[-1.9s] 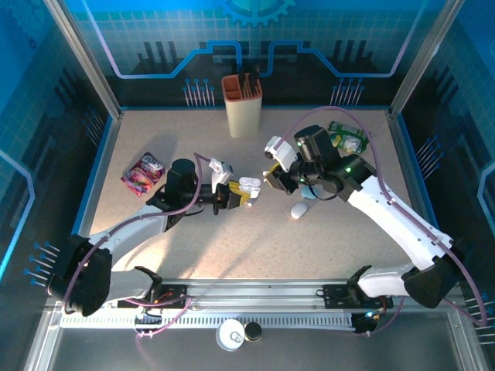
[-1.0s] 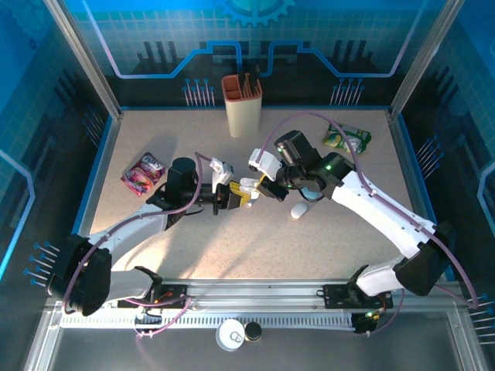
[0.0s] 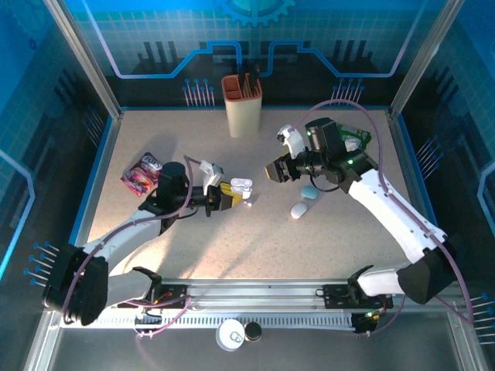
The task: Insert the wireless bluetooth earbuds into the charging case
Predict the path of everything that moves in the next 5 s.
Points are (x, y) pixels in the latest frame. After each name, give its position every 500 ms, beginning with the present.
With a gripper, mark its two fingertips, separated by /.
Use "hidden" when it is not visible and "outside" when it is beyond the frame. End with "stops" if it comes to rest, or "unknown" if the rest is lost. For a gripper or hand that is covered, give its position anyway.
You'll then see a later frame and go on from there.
white charging case: (241, 189) (235, 191) stops
white earbud: (247, 190) (240, 193) stops
white earbud: (248, 203) (248, 203) (251, 206) (259, 213) (266, 220) (268, 222) (268, 223) (268, 223) hidden (269, 225) (269, 227)
robot's left gripper: (240, 193)/(241, 196) (231, 197)/(232, 200) stops
robot's right gripper: (267, 169)/(278, 162) (255, 190)/(263, 191) (244, 200)/(250, 200) (247, 207)/(251, 206) (257, 219)/(265, 216) (258, 217)/(269, 212) (259, 219)/(271, 215) (266, 230)/(278, 228) (259, 217)/(270, 215) (255, 218)/(265, 216) (261, 225)/(270, 224)

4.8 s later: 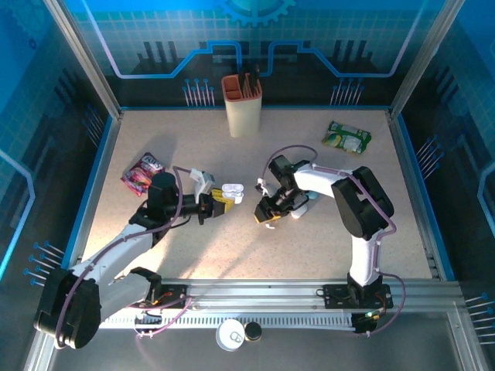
white earbud: (238, 196) (239, 196) (239, 195) (239, 195) (242, 188) hidden hidden hidden hidden (242, 186) (243, 190)
white earbud: (269, 226) (268, 229) (269, 230) (273, 215) (265, 180) (243, 177) (231, 182) (230, 185) (230, 185) (232, 186) (233, 190)
robot's left gripper: (231, 198)/(232, 201) (231, 198)/(233, 201) (232, 198)/(233, 201) (232, 198)/(233, 201) (234, 193)/(236, 195) (235, 189)/(236, 192) (235, 189)/(236, 192) (235, 189)/(236, 192) (235, 190)/(236, 192) stops
robot's right gripper: (259, 223)/(268, 221) (264, 228)/(272, 226) (270, 231)/(273, 230) (276, 217)/(279, 216) (272, 177)/(274, 176) (245, 174)/(247, 171) (236, 179)/(238, 177) (236, 183)/(237, 180) (233, 187)/(238, 179) (245, 169)/(255, 162) (244, 175)/(249, 172)

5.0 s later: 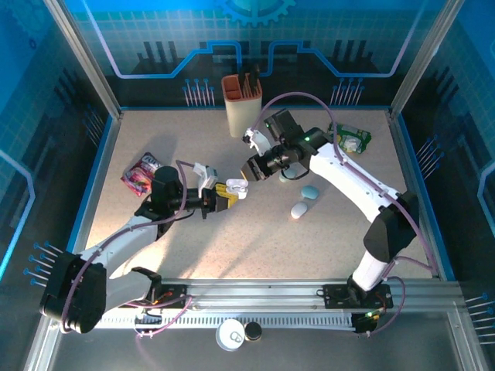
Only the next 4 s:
white charging case: (237, 189) (237, 192) (237, 195) (238, 196) (247, 202) (254, 206) stops
robot's left gripper: (236, 193)/(236, 196) (236, 194)/(237, 197) (237, 198)/(237, 200) (237, 199)/(238, 201) (227, 181)/(236, 204) (223, 185)/(234, 209) (210, 181)/(227, 200) (172, 185)/(198, 192) (170, 174)/(195, 178)
robot's right gripper: (244, 176)/(249, 173) (245, 187)/(251, 180) (245, 196)/(248, 187) (242, 197)/(243, 194) (253, 192)/(254, 190) (257, 207)/(259, 207) (269, 188)/(284, 183) (312, 178)/(337, 173) (317, 179)/(342, 175)

